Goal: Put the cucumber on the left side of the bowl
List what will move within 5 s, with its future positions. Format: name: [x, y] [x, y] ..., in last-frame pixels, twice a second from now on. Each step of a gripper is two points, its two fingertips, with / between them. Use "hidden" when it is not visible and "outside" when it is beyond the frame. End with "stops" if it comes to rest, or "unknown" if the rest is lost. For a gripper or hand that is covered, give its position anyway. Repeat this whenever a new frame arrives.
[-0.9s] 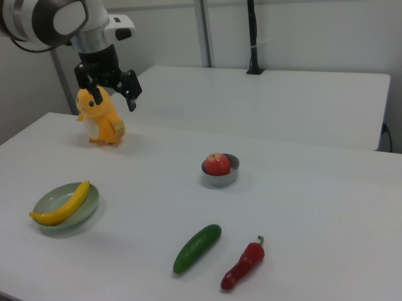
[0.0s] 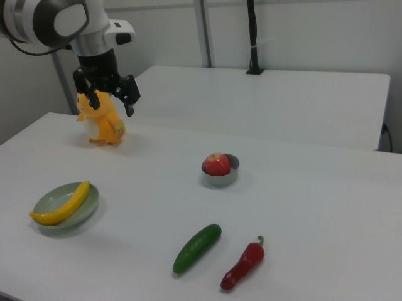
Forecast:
green cucumber: [197, 248] [197, 248] [197, 248] [197, 248] [197, 248] [196, 243] [192, 226] [189, 210] [188, 193] [188, 177] [188, 161]
gripper: [130, 115]/[100, 109] [133, 129]/[101, 123] [162, 164]/[130, 158] [191, 200]/[160, 193] [206, 230]/[175, 221] [216, 246]/[188, 236] [210, 247]/[194, 242] [206, 233]/[190, 227] [192, 176]/[177, 172] [182, 147]/[167, 145] [192, 146]/[179, 145]

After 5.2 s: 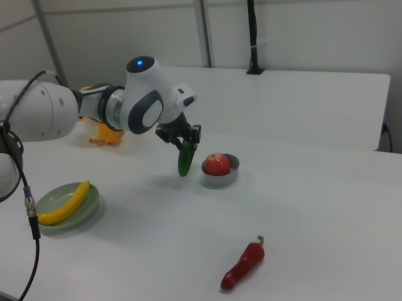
green cucumber: [188, 154] [191, 160] [195, 166] [197, 171] stops
gripper: [195, 148]/[182, 148] [199, 152]/[186, 152] [203, 150]/[181, 150] [198, 134]/[172, 134] [176, 114]/[146, 112] [143, 112]/[113, 104] [108, 111]/[83, 99] [92, 111]/[67, 101] [112, 118]/[84, 111] [131, 115]/[103, 109] [131, 116]/[102, 110]

